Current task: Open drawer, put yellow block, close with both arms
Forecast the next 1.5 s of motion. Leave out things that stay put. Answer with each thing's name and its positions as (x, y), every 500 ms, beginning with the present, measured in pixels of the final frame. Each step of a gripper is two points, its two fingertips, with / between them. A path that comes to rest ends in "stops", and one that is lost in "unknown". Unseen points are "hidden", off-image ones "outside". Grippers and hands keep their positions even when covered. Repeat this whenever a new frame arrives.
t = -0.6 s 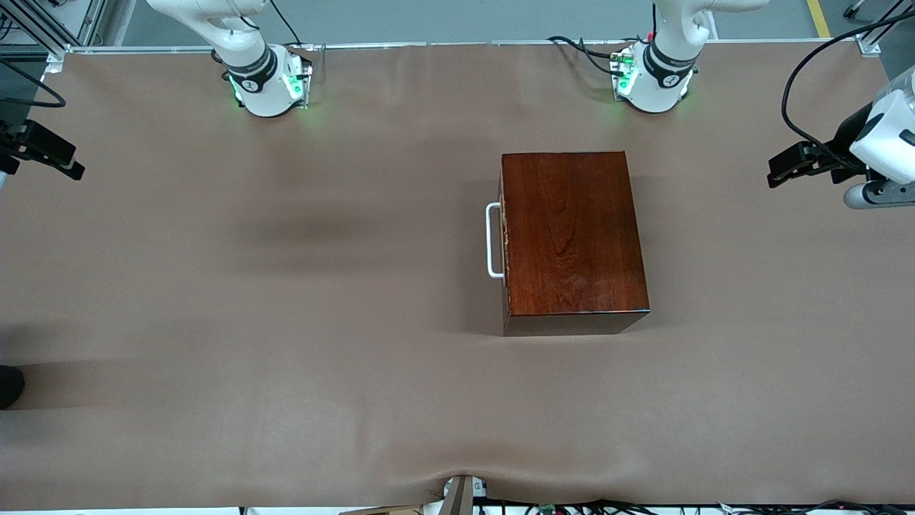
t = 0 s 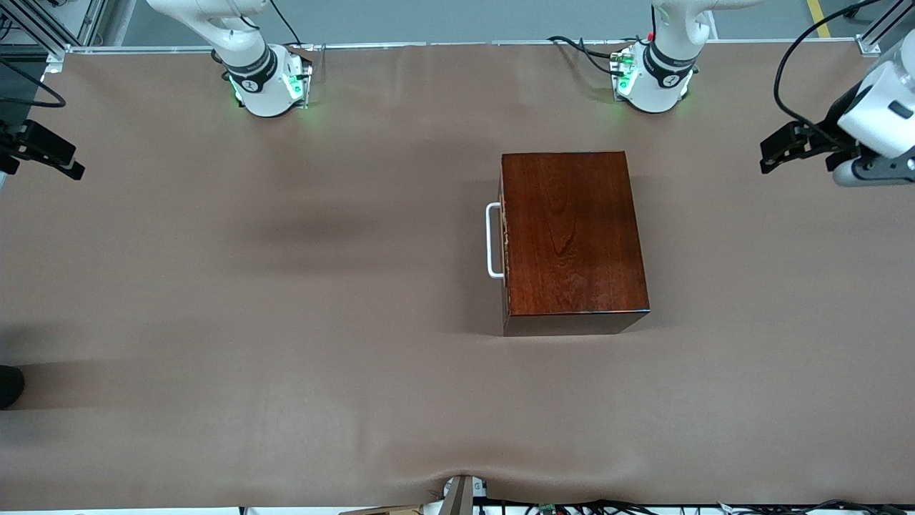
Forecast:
robot's left gripper: (765, 168)/(826, 166) (777, 153)/(840, 151) stops

